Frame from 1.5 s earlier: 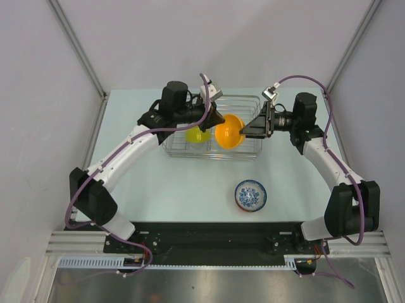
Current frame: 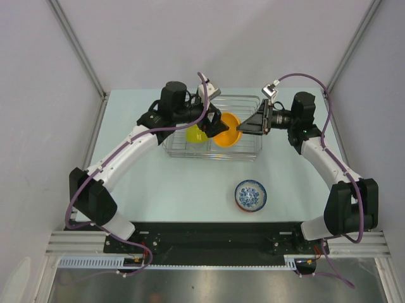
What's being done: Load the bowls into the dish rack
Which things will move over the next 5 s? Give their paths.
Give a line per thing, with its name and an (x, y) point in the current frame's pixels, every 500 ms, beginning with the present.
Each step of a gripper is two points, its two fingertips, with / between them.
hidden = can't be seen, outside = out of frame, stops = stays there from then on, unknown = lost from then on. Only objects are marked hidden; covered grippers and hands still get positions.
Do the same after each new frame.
orange bowl: (227, 130) (233, 125) (238, 121) (242, 121) (242, 120) (241, 117) (241, 115) (241, 116) (241, 119) stops
robot's left gripper: (218, 111)/(229, 127) (194, 92)/(210, 108) (158, 103)/(177, 115) (154, 105)/(174, 117) (153, 107)/(173, 119) (153, 108)/(173, 121) (152, 109)/(172, 121) (151, 109)/(171, 121) (151, 109)/(171, 122) (165, 117)/(182, 133) (213, 156)/(218, 177)
robot's right gripper: (237, 128)/(238, 130) (236, 127)/(240, 128) (237, 120)/(249, 115) (236, 129)/(247, 119) (238, 125)/(248, 113) (237, 123)/(246, 111) (235, 122)/(243, 110) (233, 124)/(242, 110) (232, 128)/(243, 114) (235, 115)/(251, 102) (267, 136)/(284, 125)

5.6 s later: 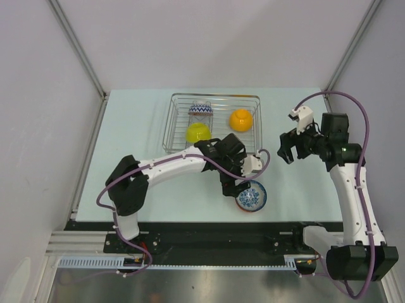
blue and white floral bowl: (251, 196) (247, 199) (245, 200) (248, 195) (248, 181) (241, 151) (238, 137) (237, 133) stops
robot's left gripper: (235, 176)/(237, 196) (242, 183)/(243, 193) (243, 189)/(243, 189) (246, 182)/(246, 182) (246, 174)/(246, 174) (230, 127)/(230, 127) (234, 128)/(234, 128) (230, 120)/(230, 120) (230, 121)/(230, 121) (229, 120)/(229, 120) (232, 117)/(232, 117)
robot's right gripper: (278, 152)/(295, 141) (283, 154)/(301, 144) (284, 154)/(301, 143) (282, 153)/(299, 144) (285, 147)/(302, 141) (273, 136)/(279, 133) (255, 121)/(254, 118) (251, 122)/(248, 119) (248, 126)/(246, 122) (244, 132)/(245, 130) (243, 132)/(244, 130)

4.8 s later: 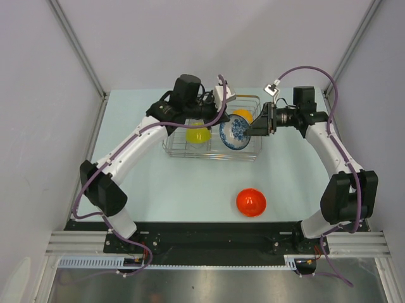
blue and white floral bowl: (235, 132) (238, 129) (237, 129) (236, 130) (235, 130) (239, 126) (243, 127) (244, 132) (244, 136) stops
robot's left gripper: (230, 119)/(230, 119) (232, 116)/(232, 116) (232, 116)/(232, 116) (231, 112)/(233, 116) (230, 106)/(235, 119) (197, 98)/(205, 109) (173, 109)/(182, 118) (162, 114)/(172, 123) (160, 115)/(169, 125) stops
robot's right gripper: (243, 133)/(244, 131) (245, 128)/(246, 125) (246, 127)/(246, 125) (245, 126)/(245, 125) (244, 128)/(244, 127) (240, 127)/(249, 125) (236, 126)/(249, 122) (235, 134)/(249, 127) (236, 138)/(250, 130) (238, 140)/(251, 131) (235, 141)/(247, 131)

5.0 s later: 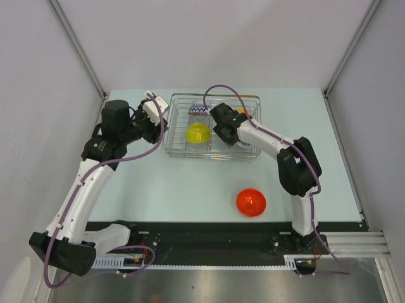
red bowl: (251, 203) (251, 203) (251, 203) (251, 203) (251, 203) (251, 203) (251, 203) (251, 203) (251, 203) (249, 203) (243, 205)
robot's left gripper: (158, 117)/(168, 127) (158, 117)/(168, 127) (157, 116)/(167, 127) (157, 116)/(168, 128) (157, 116)/(167, 128) (156, 115)/(167, 127) (160, 114)/(171, 126) (192, 130)/(198, 143) (227, 173)/(229, 184) (239, 184)/(240, 197) (242, 194)/(242, 200)
robot's right gripper: (234, 141)/(246, 131) (233, 142)/(244, 132) (233, 143)/(243, 132) (233, 143)/(243, 132) (228, 149)/(241, 135) (224, 148)/(238, 135) (224, 146)/(240, 133) (240, 127)/(259, 117) (283, 128)/(306, 124) (288, 136)/(311, 131) (289, 141)/(312, 137)

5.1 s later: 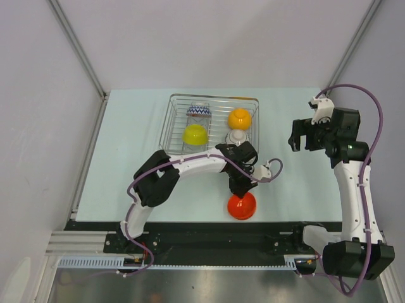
red bowl: (242, 205) (242, 206) (226, 134) (231, 139) (233, 138) (234, 137) (234, 135) stops
robot's left gripper: (242, 196)/(242, 198) (241, 196)/(241, 196) (222, 123)/(222, 123) (227, 128)/(227, 128) (230, 128)/(230, 128) (231, 124)/(231, 124) stops
robot's right gripper: (290, 141)/(312, 137) (291, 140)/(314, 137) (274, 133)/(289, 133) (260, 115)/(262, 119) (249, 124)/(250, 127) (244, 135)/(245, 138) (244, 138)/(244, 141) (244, 137)/(244, 140) (243, 133)/(244, 134) stops

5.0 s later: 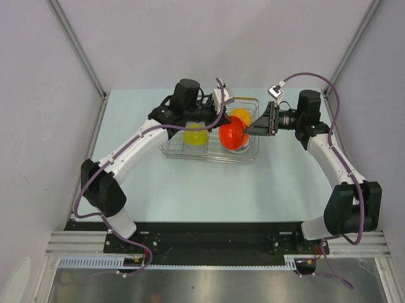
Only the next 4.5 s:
red bowl: (234, 133) (233, 132) (232, 131) (231, 126) (229, 123) (227, 125) hidden hidden (218, 125) (218, 125)
robot's left gripper: (231, 122)/(231, 122) (230, 116)/(235, 128) (212, 95)/(223, 111) (158, 103)/(174, 115) (150, 116)/(165, 126) (145, 118)/(161, 128) stops
robot's right gripper: (244, 131)/(244, 132) (244, 130)/(244, 131) (239, 130)/(243, 130) (222, 132)/(232, 125) (219, 129)/(229, 117) (217, 129)/(225, 116) (218, 130)/(225, 116) (216, 139)/(221, 125) stops

